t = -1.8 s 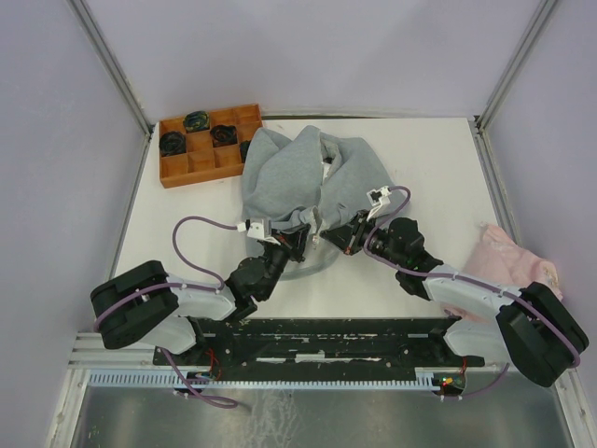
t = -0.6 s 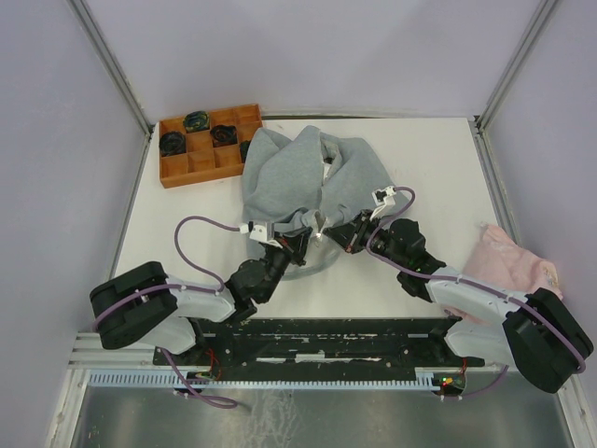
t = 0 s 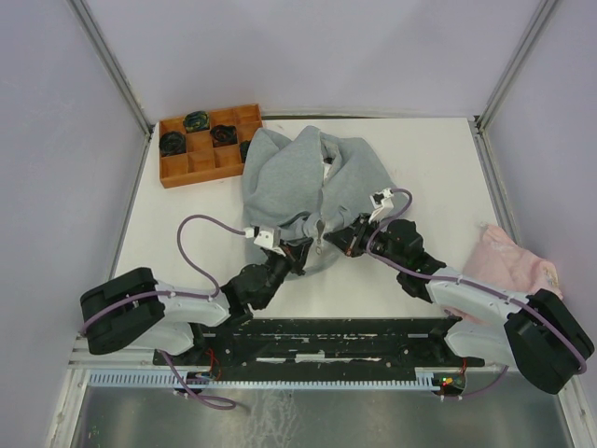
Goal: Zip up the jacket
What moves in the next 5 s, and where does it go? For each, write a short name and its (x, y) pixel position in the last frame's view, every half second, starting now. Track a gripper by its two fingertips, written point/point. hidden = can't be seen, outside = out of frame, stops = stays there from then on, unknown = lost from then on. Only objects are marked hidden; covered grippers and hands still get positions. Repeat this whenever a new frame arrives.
robot's right gripper: (326, 234)/(326, 234) (324, 239)/(324, 239) (324, 238)/(326, 238) (330, 236)/(341, 227) (317, 266)/(326, 243) (311, 266)/(319, 241) (315, 261)/(322, 240) (317, 258)/(320, 249) (319, 252)/(321, 249) (315, 262)/(321, 249) (319, 260)/(322, 256)

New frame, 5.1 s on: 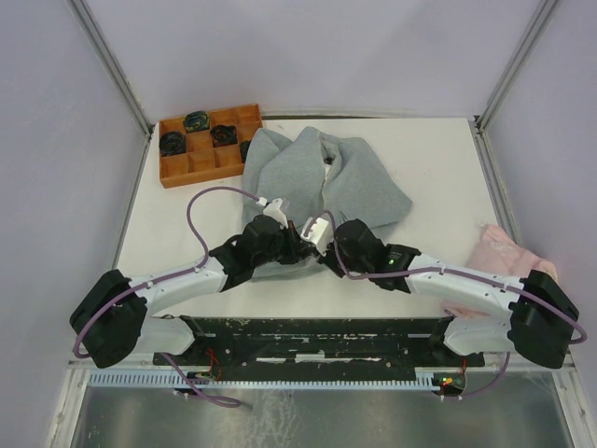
robot's left gripper: (314, 250)/(314, 250) (314, 249)/(314, 249) (314, 251)/(314, 251) (314, 251)/(314, 251) (309, 256)/(309, 256) (307, 256)/(307, 256) (304, 257)/(304, 257) (301, 261)/(301, 261) (296, 260)/(296, 260) stops
robot's right gripper: (320, 259)/(322, 256) (320, 258)/(323, 254) (322, 255)/(324, 252) (319, 257)/(326, 248) (311, 252)/(318, 242) (313, 252)/(322, 241) (319, 258)/(325, 246) (312, 258)/(313, 254) (313, 266)/(314, 257) (307, 275)/(310, 259) (303, 269)/(304, 263)

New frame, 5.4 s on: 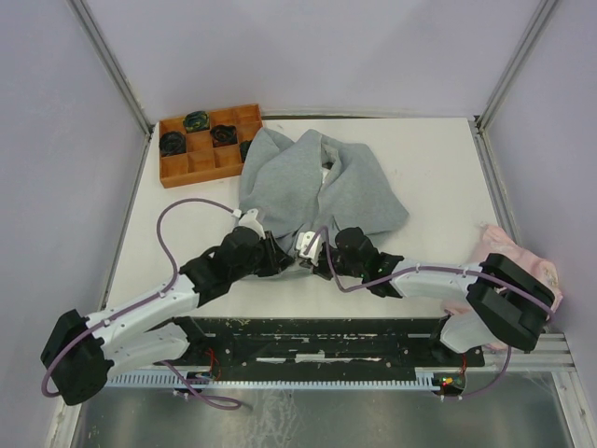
robot's left gripper: (288, 260)/(292, 260) (273, 270)/(286, 263) (275, 275)/(284, 267) (280, 271)/(283, 268) (280, 270)/(280, 270) (278, 267)/(278, 267) (280, 269)/(280, 269) (281, 270)/(281, 270) stops
robot's right gripper: (300, 262)/(300, 262) (292, 266)/(292, 266) (288, 268)/(288, 268) (283, 269)/(283, 269) (284, 274)/(285, 269) (297, 255)/(298, 250) (286, 255)/(286, 251) (282, 260)/(282, 255) (287, 264)/(286, 255) (285, 269)/(285, 258) (285, 272)/(284, 260)

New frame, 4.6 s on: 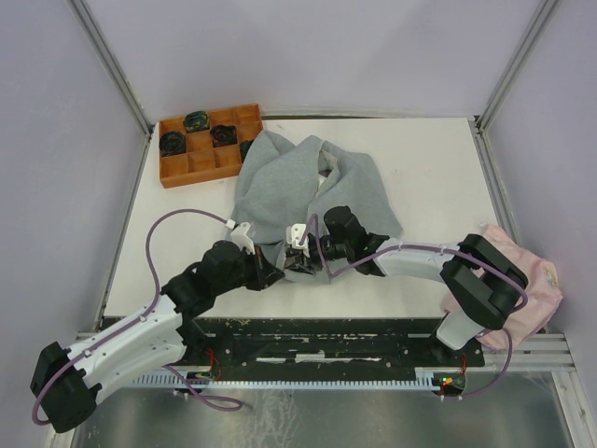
robot's left gripper: (282, 272)/(282, 272) (282, 274)/(282, 274) (282, 274)/(282, 274) (280, 270)/(280, 270) (279, 270)/(279, 270) (281, 271)/(281, 271) (281, 271)/(281, 271) (279, 272)/(279, 272) (278, 272)/(278, 272) (272, 273)/(272, 273) (263, 212)/(263, 212)
robot's right gripper: (285, 270)/(284, 258) (285, 273)/(284, 260) (286, 274)/(284, 264) (287, 262)/(287, 262) (295, 255)/(295, 252) (285, 268)/(285, 262) (281, 264)/(281, 261) (281, 260)/(281, 259) (285, 253)/(285, 253) (310, 223)/(310, 223) (330, 174)/(330, 174)

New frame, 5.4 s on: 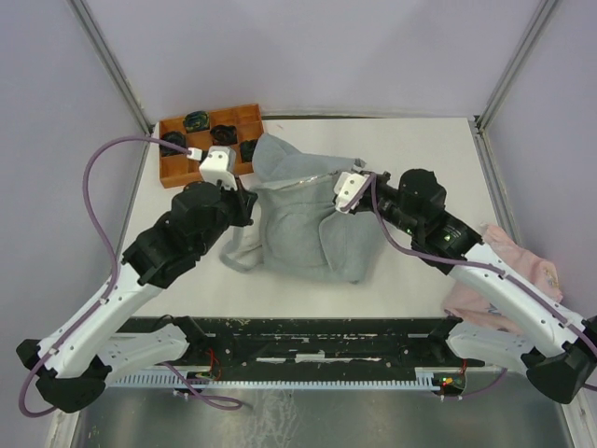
grey zip jacket: (303, 213) (306, 227) (309, 213) (309, 210) (304, 212) (295, 214) (283, 220) stops
robot's left gripper: (253, 193)/(253, 193) (243, 227)/(243, 227) (226, 189)/(226, 189) (211, 193)/(211, 193) (195, 197)/(195, 197) (166, 162)/(166, 162) (167, 201)/(170, 200) (168, 205)/(194, 199) (251, 204)/(279, 207) (290, 196)/(316, 205) (310, 209)/(329, 223)
robot's right gripper: (343, 169)/(343, 169) (354, 200)/(354, 200) (385, 162)/(385, 162) (388, 170)/(388, 170) (398, 176)/(398, 176) (420, 145)/(420, 145) (421, 176)/(422, 176) (363, 208)/(371, 204) (338, 217)/(347, 213) (334, 214)/(344, 211) (335, 205)/(342, 204)

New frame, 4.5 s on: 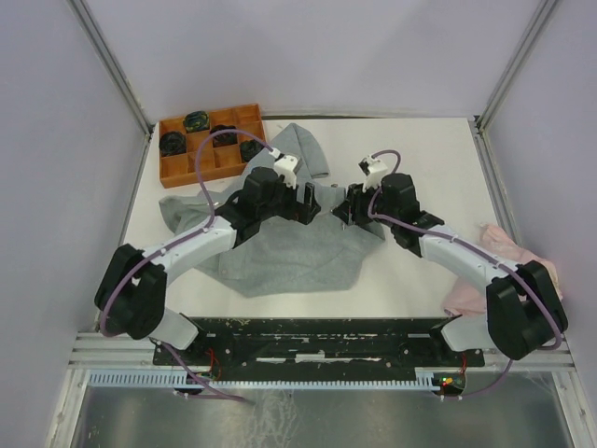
robot's left gripper: (295, 197)/(319, 208) (313, 211)/(329, 223) (324, 221)/(324, 221) (324, 222)/(324, 222) (326, 222)/(326, 222) (324, 224)/(324, 224) (313, 223)/(313, 223) (318, 222)/(318, 222) (283, 211)/(304, 214) (205, 203)/(235, 200) (176, 216)/(208, 210)
robot's right gripper: (334, 211)/(343, 207) (336, 206)/(342, 204) (343, 204)/(351, 200) (332, 233)/(339, 229) (329, 224)/(338, 220) (330, 224)/(333, 223) (345, 219)/(345, 219) (352, 215)/(352, 215) (369, 209)/(397, 201) (421, 217)/(456, 218) (426, 219)/(461, 222)

